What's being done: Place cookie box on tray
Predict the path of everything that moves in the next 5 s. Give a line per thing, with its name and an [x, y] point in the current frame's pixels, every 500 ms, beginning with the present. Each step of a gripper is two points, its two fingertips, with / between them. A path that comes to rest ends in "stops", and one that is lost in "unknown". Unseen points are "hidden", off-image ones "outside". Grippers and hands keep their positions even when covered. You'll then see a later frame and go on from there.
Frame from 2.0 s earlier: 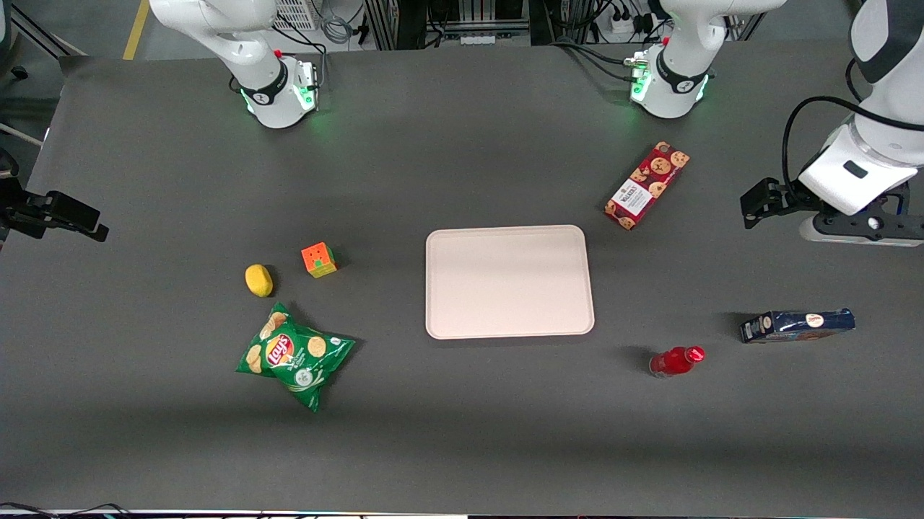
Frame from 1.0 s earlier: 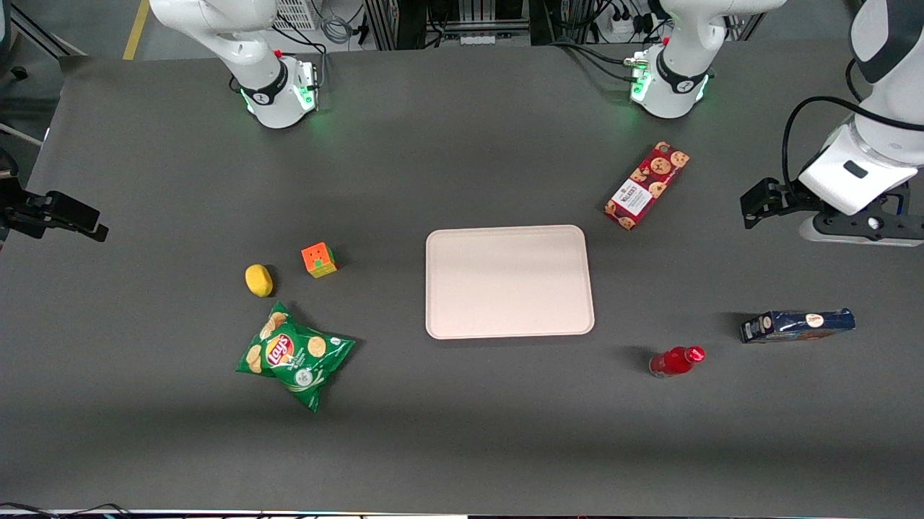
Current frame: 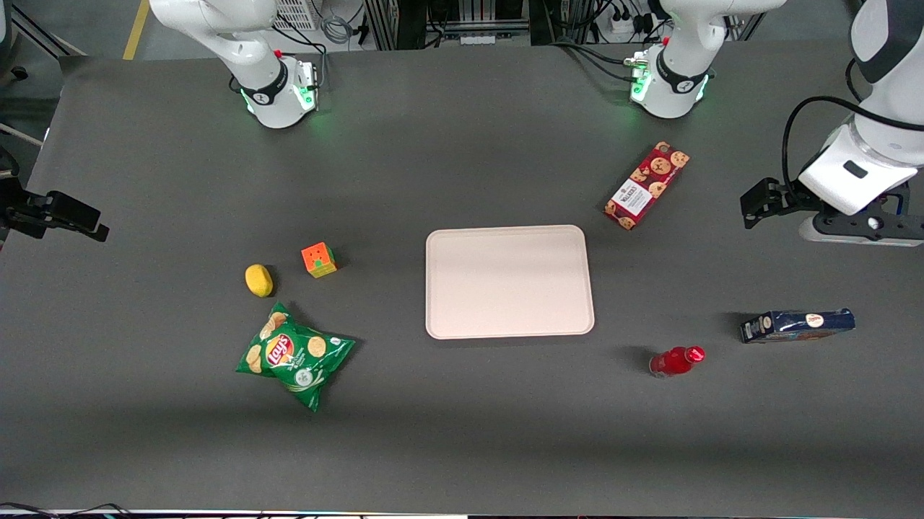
right gripper: [820, 238]/[866, 241] [810, 232]/[855, 241] [799, 211]/[830, 238] [815, 217]/[832, 253] [827, 241]/[840, 277] [811, 279]/[822, 312] [803, 289]/[812, 324] [800, 294]/[808, 328] [793, 299]/[802, 331] [784, 305]/[793, 333] [788, 314]/[794, 332]

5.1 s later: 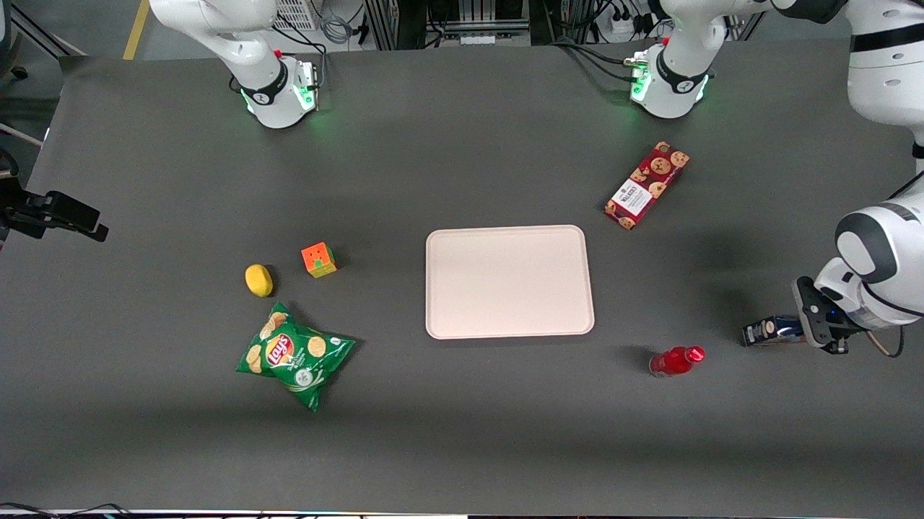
dark blue cookie box: [797, 329] [854, 339] [896, 305] [844, 279] [724, 247] [638, 231] [591, 249] [577, 262] stops
right gripper: [790, 316]/[794, 332] [863, 316]/[868, 333] outside [875, 252]/[885, 268] [737, 232]/[753, 243] [641, 241]/[665, 241] [591, 255]/[611, 255] [573, 267]/[591, 267] [572, 271]/[589, 271] stops

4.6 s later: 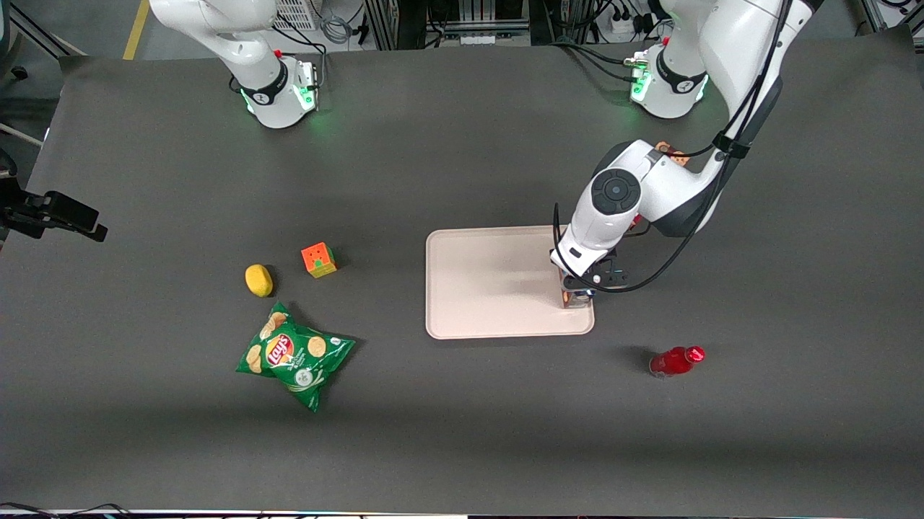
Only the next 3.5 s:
right gripper: [569, 272]/[585, 272] [566, 274]/[591, 274] [564, 274]/[595, 274] [578, 271]/[613, 271] [707, 262]/[751, 266] [819, 254]/[869, 260] [831, 247]/[878, 250] [814, 236]/[862, 241]

